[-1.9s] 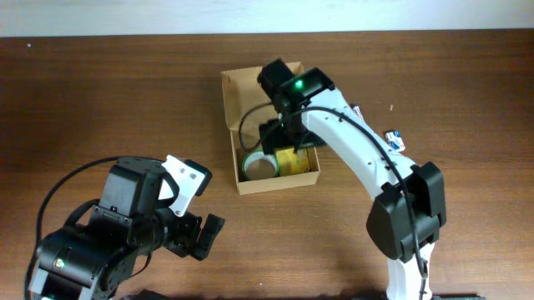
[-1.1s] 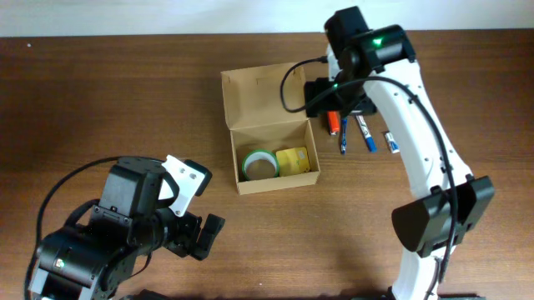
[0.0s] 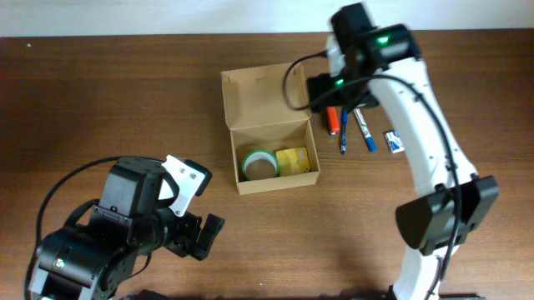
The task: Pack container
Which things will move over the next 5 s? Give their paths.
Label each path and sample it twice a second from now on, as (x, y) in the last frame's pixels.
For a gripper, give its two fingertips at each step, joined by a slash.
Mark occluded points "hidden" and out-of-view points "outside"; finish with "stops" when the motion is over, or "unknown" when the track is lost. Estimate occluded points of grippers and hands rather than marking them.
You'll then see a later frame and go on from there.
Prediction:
orange stapler: (332, 116) (332, 116) (332, 116) (332, 116) (332, 116) (332, 116) (332, 116) (331, 117) (333, 114) (337, 93) (342, 72)
robot's right gripper: (311, 107)/(350, 104) (351, 74)/(390, 73) (335, 91)/(367, 88) (324, 103)/(352, 99) (315, 112)/(339, 107) (315, 112)/(337, 108) (315, 115)/(330, 112) (324, 115)/(328, 114) (326, 113)/(330, 112) (331, 78)/(335, 78) (335, 62)/(340, 61)

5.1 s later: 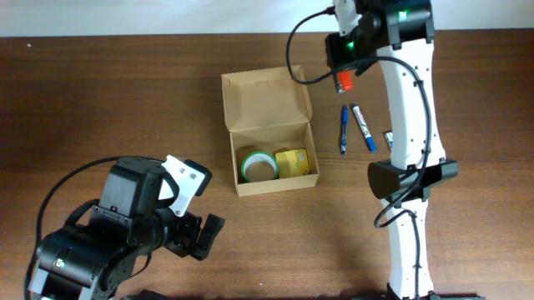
orange stapler: (340, 69) (293, 84) (298, 99) (305, 114) (300, 117) (292, 129) (284, 137) (270, 142) (263, 143) stops
robot's right gripper: (331, 62)/(335, 61) (281, 82)/(285, 80) (285, 100)/(289, 98) (293, 114)/(297, 111) (287, 116)/(289, 112) (282, 133)/(282, 128) (274, 140)/(273, 136) (258, 147)/(257, 143) (253, 146)/(252, 142) stops

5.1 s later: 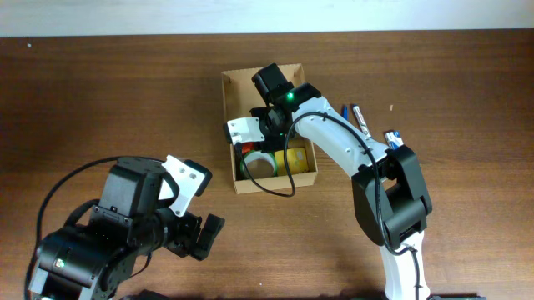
robot's right gripper: (252, 148)/(249, 138) (252, 150)/(250, 137) (259, 139)/(258, 123) (286, 117)/(292, 102) (361, 86)/(377, 78) (362, 94)/(377, 88) (357, 108)/(371, 104) (354, 116)/(368, 112) (356, 120)/(367, 116) stops

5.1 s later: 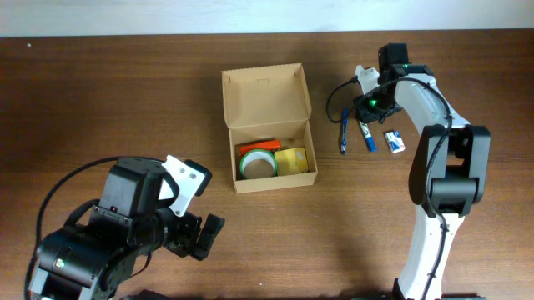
white marker with blue cap: (364, 127) (368, 126) (370, 126) (338, 122) (306, 119) (282, 128) (273, 134) (271, 137) (273, 140) stops
robot's right gripper: (358, 117)/(367, 114) (362, 118)/(364, 118) (366, 116)/(366, 116) (359, 74)/(359, 74) (298, 83)/(298, 82) (267, 131)/(267, 131) (258, 138)/(258, 138) (257, 138)/(255, 132) (257, 139)/(255, 129) (259, 116)/(260, 105) (312, 80)/(320, 71)

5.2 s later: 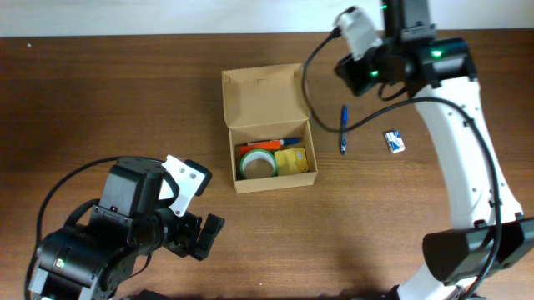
blue pen: (344, 129) (344, 129) (344, 129) (344, 129) (344, 129) (347, 123) (352, 114) (356, 106) (360, 81) (295, 97) (279, 128)
robot's right gripper: (338, 70)/(347, 64) (347, 84)/(357, 83) (342, 110)/(351, 110) (344, 113)/(353, 114) (343, 117)/(352, 117) (345, 118)/(349, 119) (347, 122)/(348, 122) (355, 93)/(355, 93) (353, 65)/(353, 65) (279, 87)/(280, 86) (262, 127)/(262, 126)

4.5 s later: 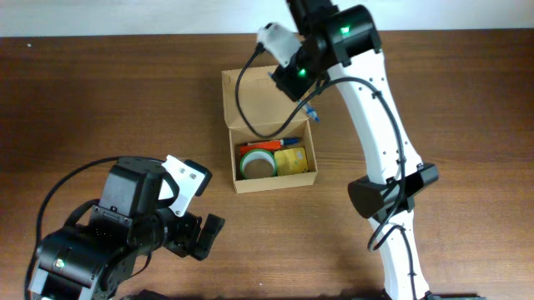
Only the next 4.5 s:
blue pen: (295, 97) (279, 128) (272, 133) (272, 138) stops
robot's right gripper: (279, 87)/(280, 86) (262, 127)/(262, 126) (256, 135)/(256, 134) (256, 137)/(255, 128) (259, 139)/(259, 133) (303, 104)/(306, 97) (382, 86)/(388, 82) (400, 97)/(411, 99) (377, 107)/(407, 130) (382, 121)/(397, 155)

